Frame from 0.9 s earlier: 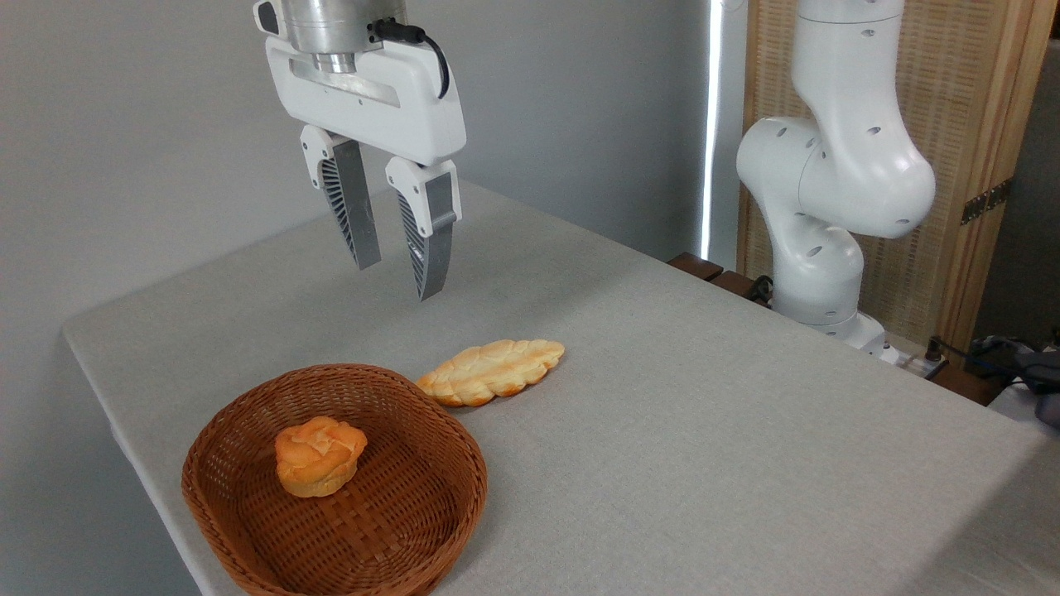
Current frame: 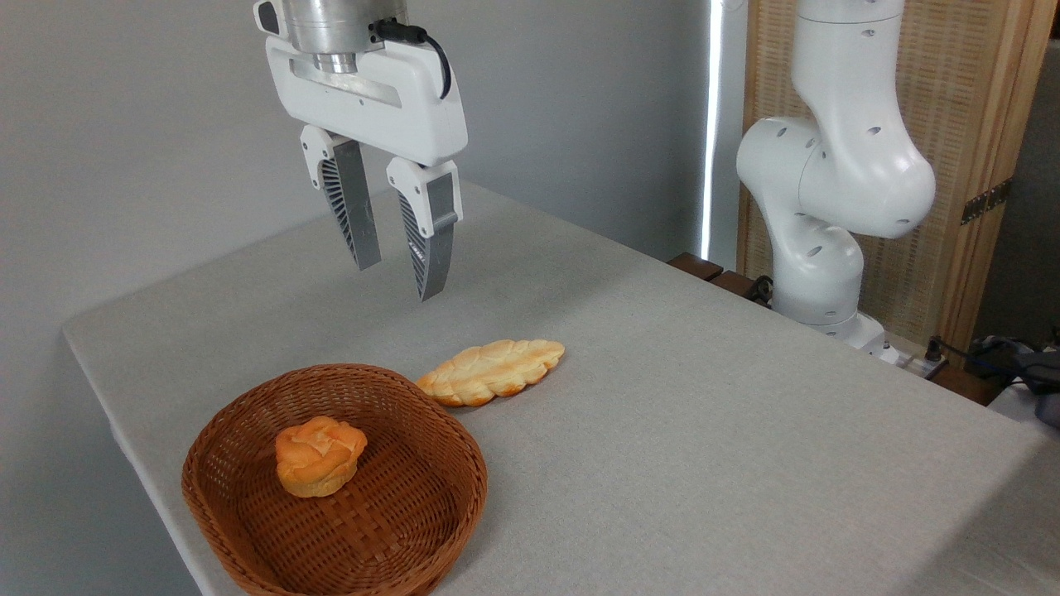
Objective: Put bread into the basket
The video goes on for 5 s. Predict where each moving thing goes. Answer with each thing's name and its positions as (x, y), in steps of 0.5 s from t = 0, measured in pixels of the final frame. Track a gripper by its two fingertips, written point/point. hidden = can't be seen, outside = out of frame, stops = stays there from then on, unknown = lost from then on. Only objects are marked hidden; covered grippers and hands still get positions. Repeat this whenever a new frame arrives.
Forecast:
long pale braided bread: (490, 371) (490, 371) (490, 371) (490, 371) (490, 371) (490, 371) (482, 379) (479, 379) (479, 379) (480, 379) (454, 383)
white gripper with grey fingers: (368, 267)/(427, 298) (374, 267)/(434, 298) (452, 265)/(489, 300) (506, 287)/(534, 326) (536, 309)/(559, 351) (530, 331)/(552, 374) (495, 353)/(510, 397) (482, 358)/(494, 402) (482, 358)/(494, 402) (487, 364)/(497, 395) (465, 371)/(475, 394)

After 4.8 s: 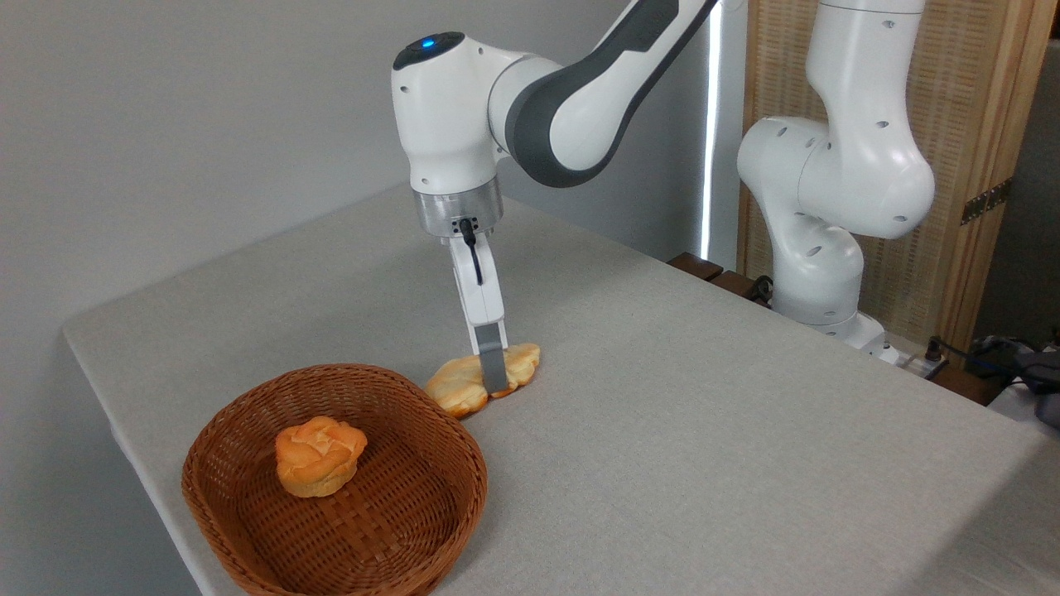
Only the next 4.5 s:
long pale braided bread: (480, 379) (414, 388) (348, 397) (310, 408) (315, 422) (327, 460) (344, 503) stops
white gripper with grey fingers: (490, 368)/(499, 391) (427, 375)/(439, 398) (364, 383)/(379, 405) (331, 392)/(345, 416) (340, 397)/(350, 433) (338, 387)/(353, 443) (339, 378)/(359, 434) (345, 337)/(380, 385) (351, 297)/(401, 337) (354, 273)/(414, 308)

